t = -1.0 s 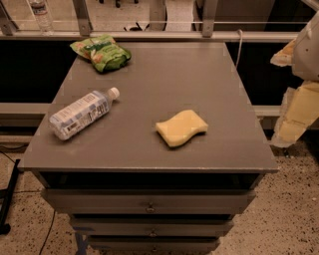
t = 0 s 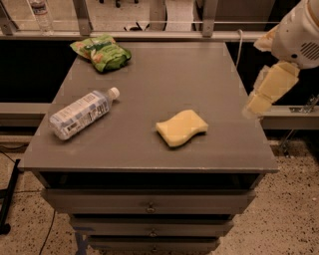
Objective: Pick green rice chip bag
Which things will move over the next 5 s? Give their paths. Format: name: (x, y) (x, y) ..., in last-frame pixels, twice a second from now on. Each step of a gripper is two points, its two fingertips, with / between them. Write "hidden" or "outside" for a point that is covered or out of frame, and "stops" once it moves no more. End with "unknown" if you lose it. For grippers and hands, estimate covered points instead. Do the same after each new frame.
robot gripper: (248, 116)/(255, 45) (220, 95)/(237, 33) (203, 84)/(224, 27) (188, 74)/(212, 22) (168, 65)/(193, 20) (149, 61)/(172, 20) (127, 62)/(149, 24) (126, 64)/(147, 27) (124, 66)/(144, 30) (122, 66)/(141, 32) (119, 67)/(136, 34)

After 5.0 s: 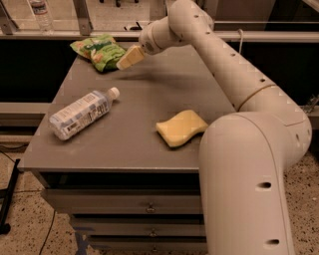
green rice chip bag: (102, 53) (102, 53) (102, 53) (101, 51) (100, 48) (102, 46) (107, 43) (111, 38) (117, 29) (116, 19) (115, 15)
robot gripper: (119, 67)/(136, 34) (114, 69)/(130, 38) (111, 68)/(124, 41) (110, 64)/(119, 44) (111, 59)/(116, 46) (112, 53)/(115, 44) (113, 44)/(116, 37) (115, 34)/(118, 29) (117, 23)/(120, 18) (118, 13)/(120, 8) (117, 9)/(120, 4)

